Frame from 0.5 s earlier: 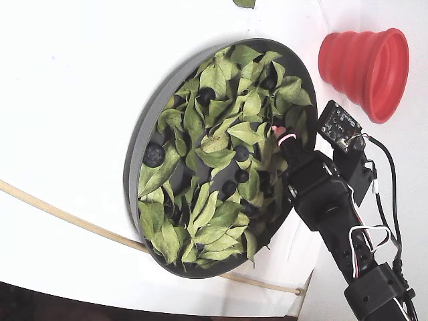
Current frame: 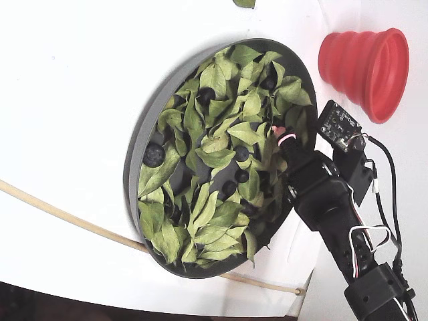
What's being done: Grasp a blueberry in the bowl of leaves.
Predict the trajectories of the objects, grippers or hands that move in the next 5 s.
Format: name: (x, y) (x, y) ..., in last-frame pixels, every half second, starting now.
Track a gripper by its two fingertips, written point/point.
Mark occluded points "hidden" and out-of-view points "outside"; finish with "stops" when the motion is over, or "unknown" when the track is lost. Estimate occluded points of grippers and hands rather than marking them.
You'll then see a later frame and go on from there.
gripper: (291, 144)/(286, 137) (291, 144)/(286, 137) (296, 141)/(292, 134) (297, 138)/(293, 130) (295, 133)/(291, 125) (294, 131)/(291, 123) (294, 131)/(292, 122) (285, 130)/(282, 121) (282, 128)/(280, 120) (274, 131)/(273, 127) (274, 131)/(274, 129)

